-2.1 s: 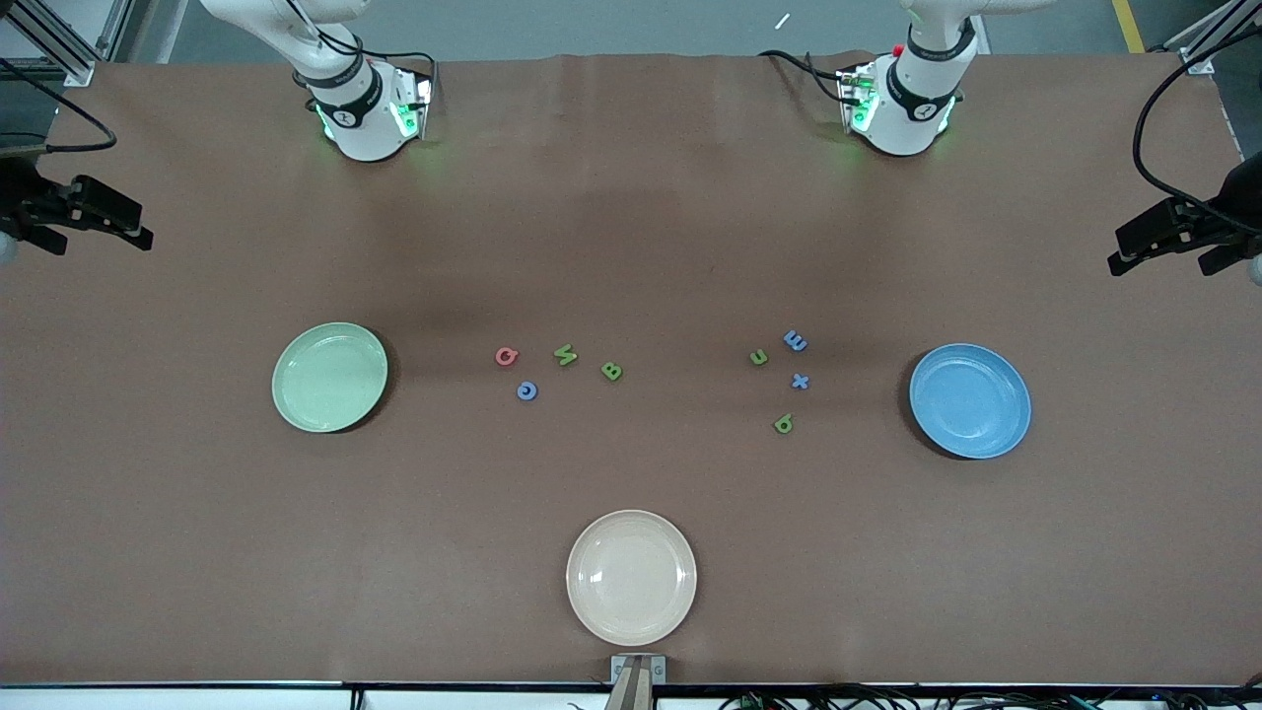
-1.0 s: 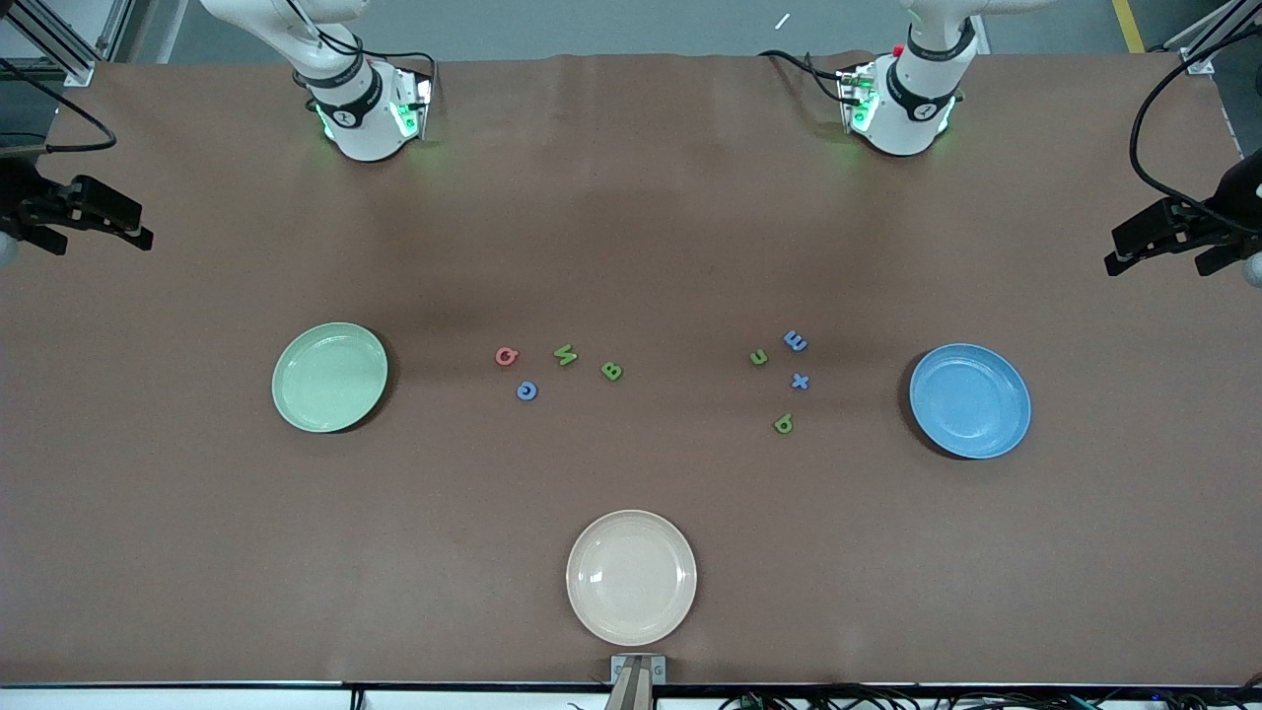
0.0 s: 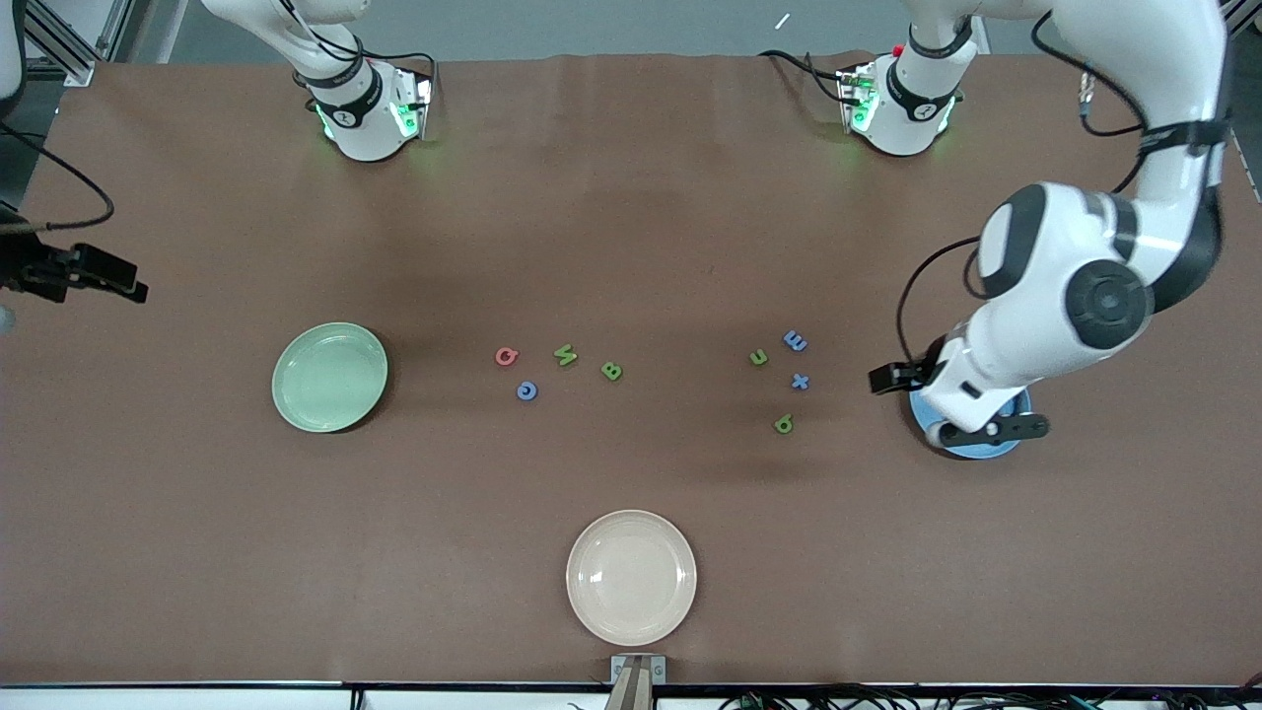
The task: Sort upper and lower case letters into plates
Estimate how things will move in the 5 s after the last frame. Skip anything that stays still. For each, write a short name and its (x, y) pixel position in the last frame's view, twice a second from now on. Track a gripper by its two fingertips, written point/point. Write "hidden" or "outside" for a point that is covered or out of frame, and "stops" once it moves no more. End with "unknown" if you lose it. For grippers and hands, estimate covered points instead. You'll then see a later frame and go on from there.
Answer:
robot's left gripper: (881, 388)/(943, 382) (787, 427)/(839, 411) (766, 450)/(805, 419) (770, 447)/(803, 419) (766, 435)/(799, 409) (768, 434)/(795, 412) (771, 432)/(790, 417) (775, 431)/(790, 420) (813, 427)/(830, 416) (888, 383)/(908, 376) (955, 367)/(976, 365)
robot's right gripper: (68, 294)/(143, 294) (73, 318)/(141, 322) (139, 305)/(197, 324) (255, 310)/(312, 334) (379, 316)/(432, 348) (440, 324)/(488, 359) (511, 329)/(556, 362) (569, 350)/(607, 380) (579, 357)/(614, 384) (591, 360)/(623, 387) (597, 360)/(626, 384)

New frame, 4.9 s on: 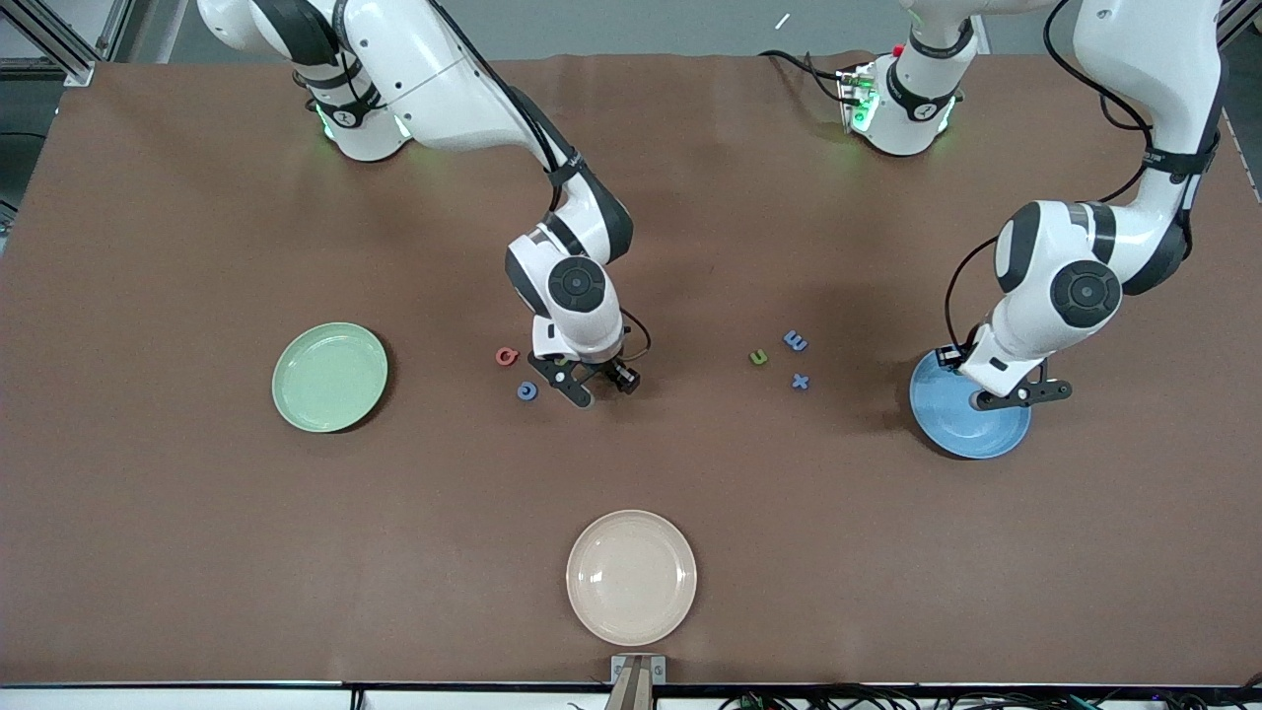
robot's left gripper: (950, 367)/(970, 364) (965, 372)/(985, 371) (971, 367)/(991, 367) (969, 368)/(988, 369) (951, 375)/(996, 377) (895, 381)/(949, 380) (815, 380)/(868, 385) (788, 385)/(836, 390) (791, 385)/(828, 391) (792, 385)/(823, 391) (786, 383)/(817, 388)
robot's right gripper: (595, 361)/(624, 385) (602, 359)/(627, 379) (602, 365)/(619, 379) (586, 370)/(599, 382) (516, 381)/(530, 394) (399, 376)/(415, 386) (330, 360)/(346, 369) (346, 359)/(361, 368) (344, 353)/(373, 368) (316, 335)/(362, 360) (434, 340)/(467, 377)

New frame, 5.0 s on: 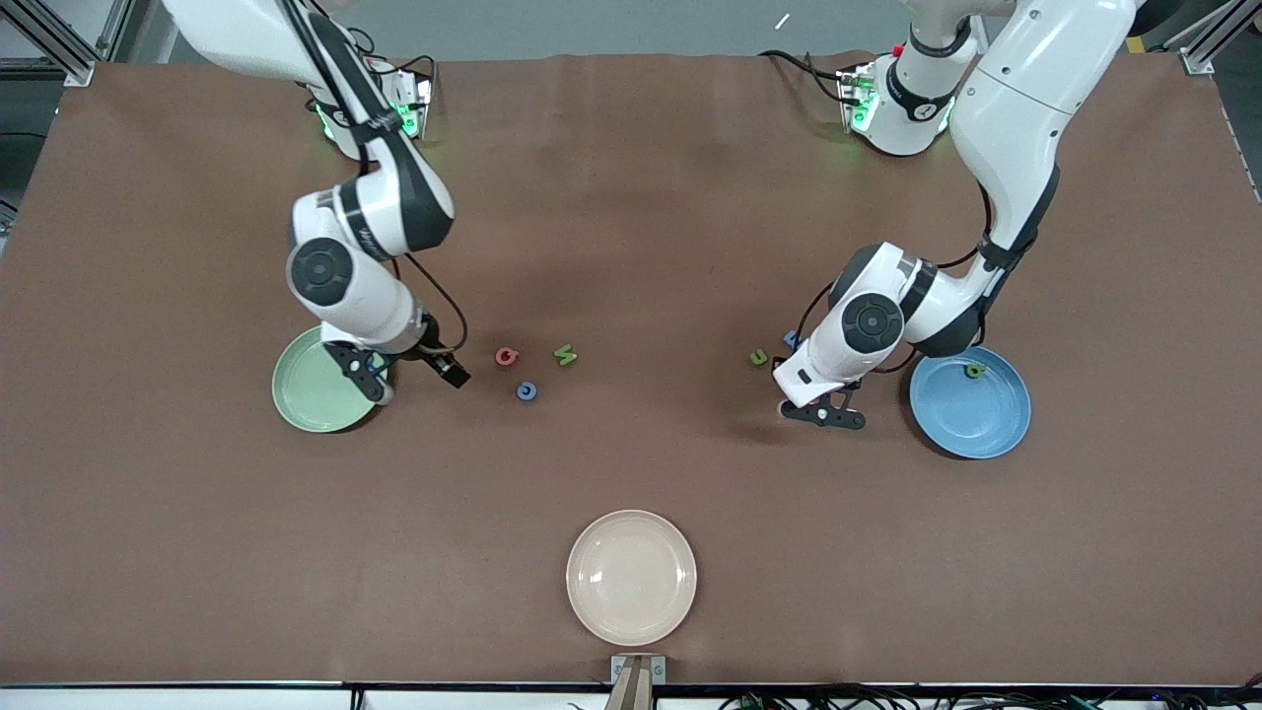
robot's left gripper: (787, 383)/(817, 388) (788, 383)/(813, 387) (792, 385)/(807, 386) (816, 387)/(831, 387) (899, 392)/(915, 394) (955, 383)/(971, 385) (947, 377)/(962, 380) (942, 380)/(957, 383) (942, 379)/(957, 382) (937, 379)/(977, 387) (893, 381)/(950, 386)
robot's right gripper: (428, 339)/(462, 376) (496, 367)/(520, 409) (513, 379)/(535, 418) (522, 378)/(542, 412) (525, 381)/(543, 409) (520, 384)/(537, 411) (522, 392)/(532, 407) (435, 394)/(448, 409) (345, 378)/(360, 389) (325, 357)/(340, 366) (329, 352)/(343, 361)

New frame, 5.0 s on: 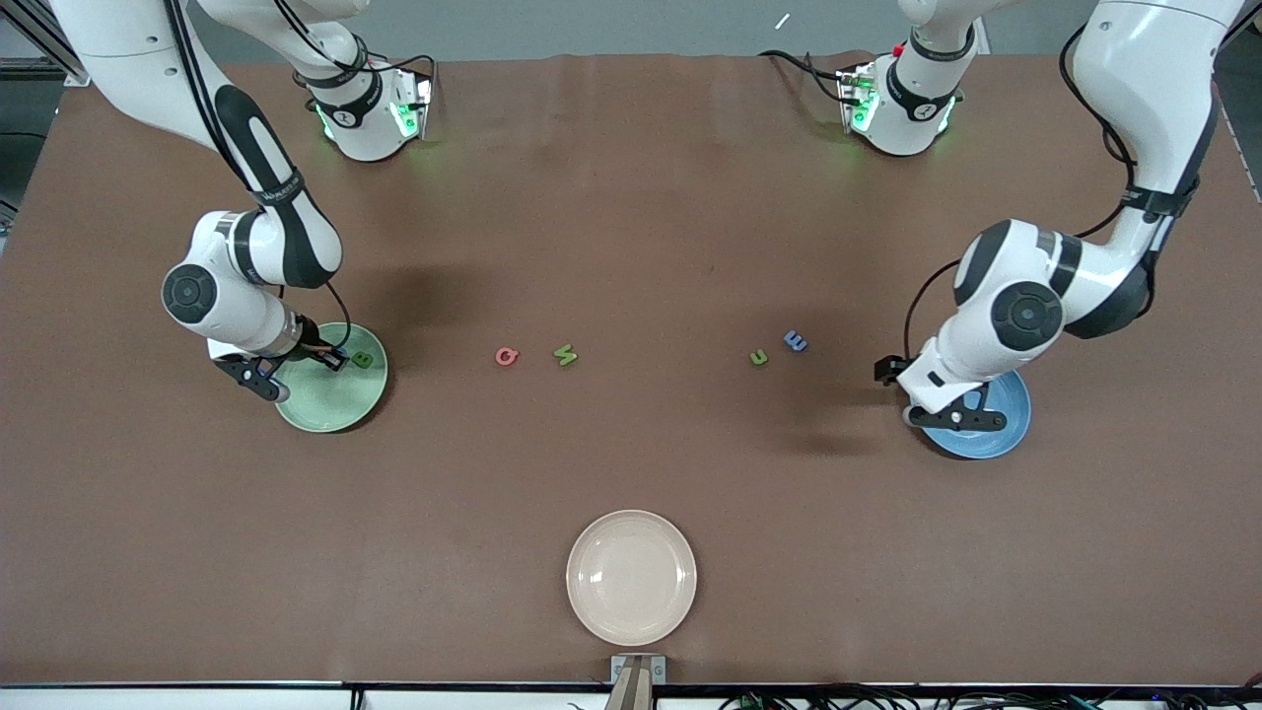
robot's left gripper: (887, 381)/(943, 384) (822, 380)/(866, 351) (788, 375)/(823, 341) (784, 361)/(816, 330) (783, 357)/(806, 333) (783, 354)/(804, 334) (785, 351)/(802, 336) (788, 350)/(798, 342) (829, 368)/(842, 361) (931, 390)/(946, 386) (984, 400)/(1000, 400)
robot's right gripper: (328, 351)/(344, 361) (302, 336)/(342, 362) (387, 321)/(420, 359) (470, 329)/(490, 370) (493, 338)/(508, 379) (500, 343)/(513, 377) (506, 352)/(513, 371) (497, 353)/(504, 369) (408, 352)/(420, 368) (326, 355)/(340, 368) (336, 372)/(350, 385)

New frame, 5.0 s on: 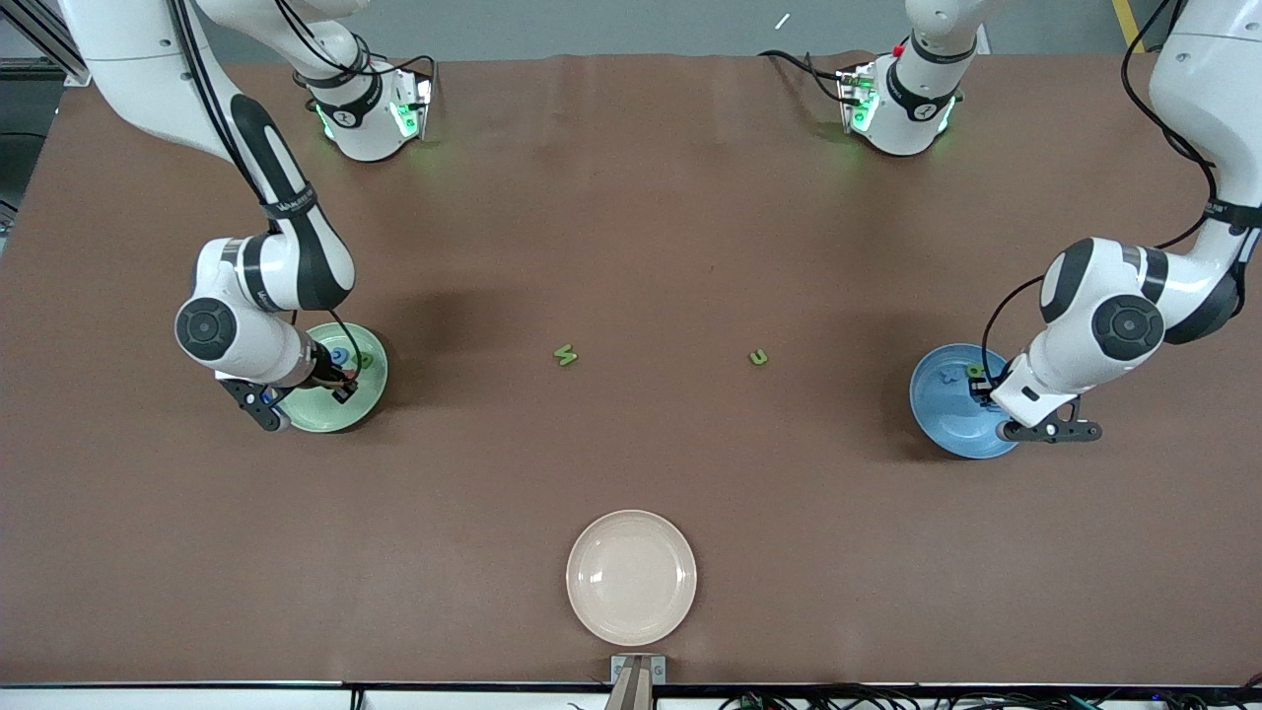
robot's left gripper: (984, 402)/(1000, 402) (984, 420)/(1000, 423) (987, 420)/(1002, 422) (964, 419)/(1015, 427) (899, 409)/(955, 406) (796, 397)/(843, 372) (756, 391)/(794, 361) (753, 380)/(783, 356) (751, 371)/(780, 349) (753, 367)/(772, 352) (753, 366)/(765, 357)
robot's right gripper: (337, 372)/(351, 386) (342, 378)/(355, 391) (345, 378)/(358, 391) (336, 364)/(365, 392) (366, 348)/(401, 388) (482, 356)/(506, 398) (538, 337)/(562, 376) (558, 331)/(581, 364) (559, 333)/(580, 363) (553, 343)/(571, 369) (554, 348)/(569, 369)

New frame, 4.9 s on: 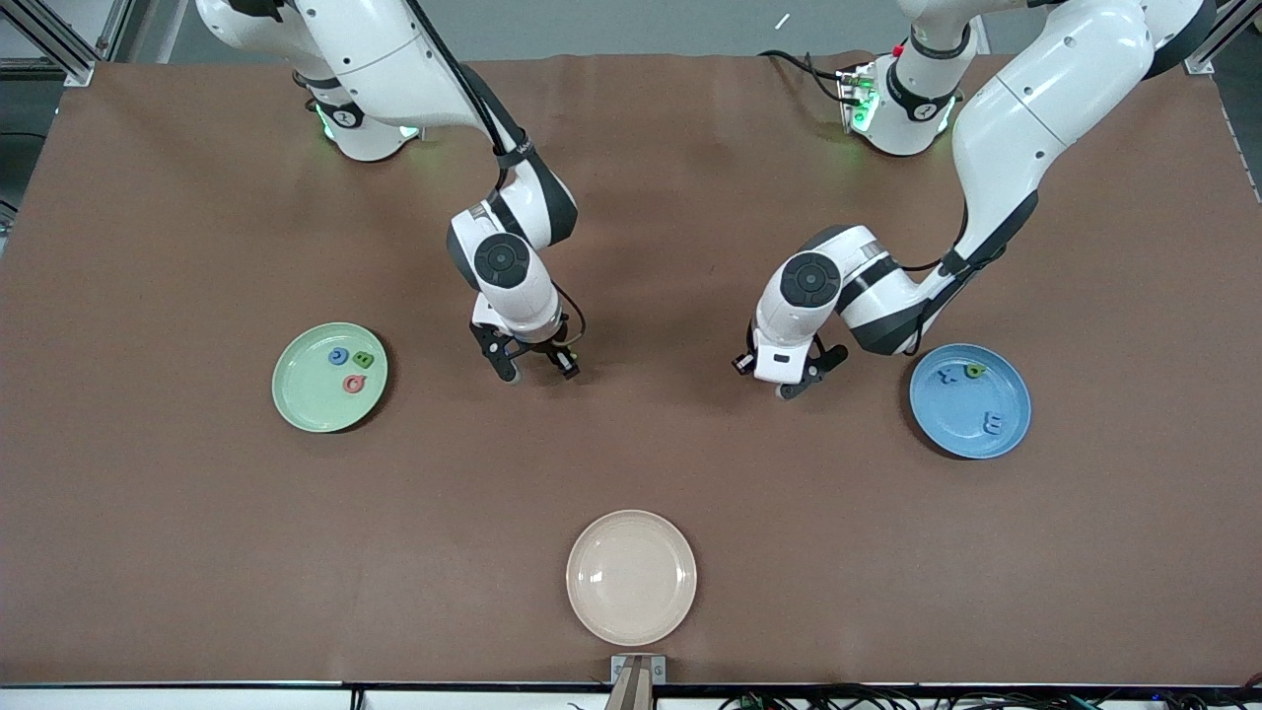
green letter N: (566, 355) (566, 355) (565, 355) hidden hidden (325, 383) stops
robot's left gripper: (752, 366)/(766, 356) (756, 369)/(767, 361) (819, 400)/(832, 394) (914, 411)/(928, 408) (965, 409)/(980, 409) (963, 414)/(978, 416) (962, 418)/(977, 419) (957, 421)/(999, 425) (963, 422)/(1018, 426) (972, 425)/(1027, 428) (947, 411)/(999, 413)
robot's right gripper: (554, 348)/(569, 369) (554, 347)/(569, 369) (558, 351)/(569, 366) (517, 360)/(527, 374) (396, 379)/(409, 392) (322, 377)/(336, 388) (308, 378)/(322, 388) (315, 381)/(329, 391) (316, 381)/(332, 392) (294, 358)/(335, 385) (266, 344)/(316, 369)

